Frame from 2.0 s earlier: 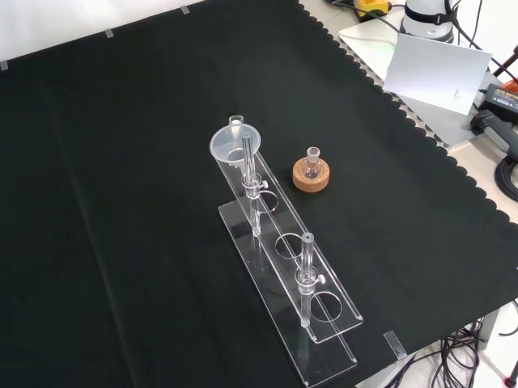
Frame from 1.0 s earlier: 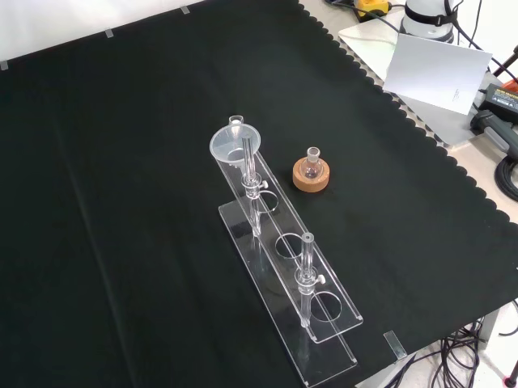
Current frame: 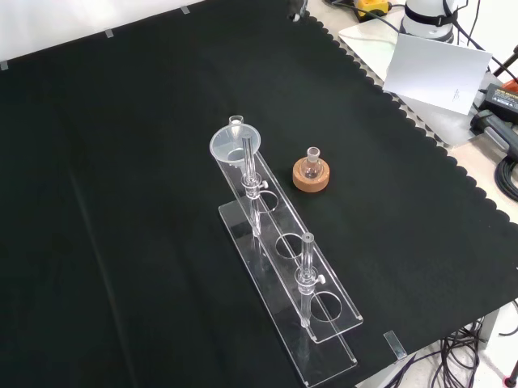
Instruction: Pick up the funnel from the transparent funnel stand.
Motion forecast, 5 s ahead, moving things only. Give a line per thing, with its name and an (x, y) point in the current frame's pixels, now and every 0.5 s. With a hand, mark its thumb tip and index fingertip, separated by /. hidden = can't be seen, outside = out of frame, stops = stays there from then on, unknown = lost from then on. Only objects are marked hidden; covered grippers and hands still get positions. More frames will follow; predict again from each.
white five-fingered robot hand: (294, 19)/(202, 0) (291, 40)/(202, 26) (291, 58)/(200, 55) (288, 82)/(200, 89) (283, 105)/(197, 119) (280, 123)/(194, 142) (288, 126)/(198, 149) (287, 131)/(200, 155) (284, 136)/(200, 161) (281, 137)/(198, 162) (279, 139)/(199, 165)

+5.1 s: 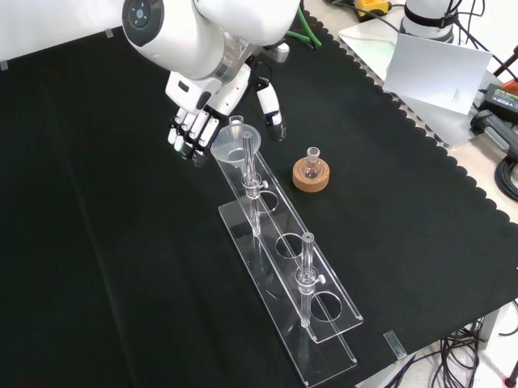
translucent plastic funnel: (236, 149) (236, 149) (236, 149) (235, 149) (234, 149) (234, 149) (234, 148) (235, 147) (237, 147) (237, 138) (236, 127)
white five-fingered robot hand: (278, 140)/(199, 166) (275, 142)/(197, 168) (273, 144)/(196, 170) (271, 147)/(194, 172) (270, 147)/(193, 173) (269, 147)/(193, 171) (268, 145)/(196, 167) (270, 145)/(199, 166) (271, 145)/(203, 164) (271, 139)/(202, 154) (271, 129)/(199, 141)

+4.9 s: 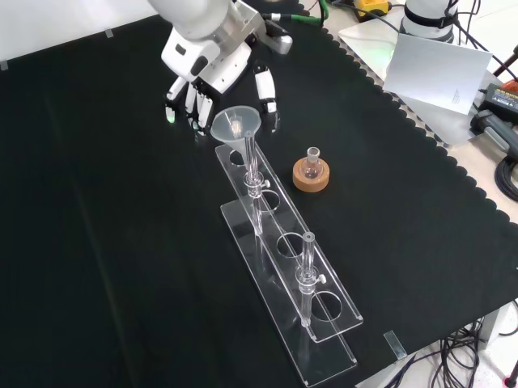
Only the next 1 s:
translucent plastic funnel: (236, 130) (235, 115) (234, 103)
white five-fingered robot hand: (271, 132)/(200, 144) (271, 117)/(196, 128) (271, 107)/(195, 116)

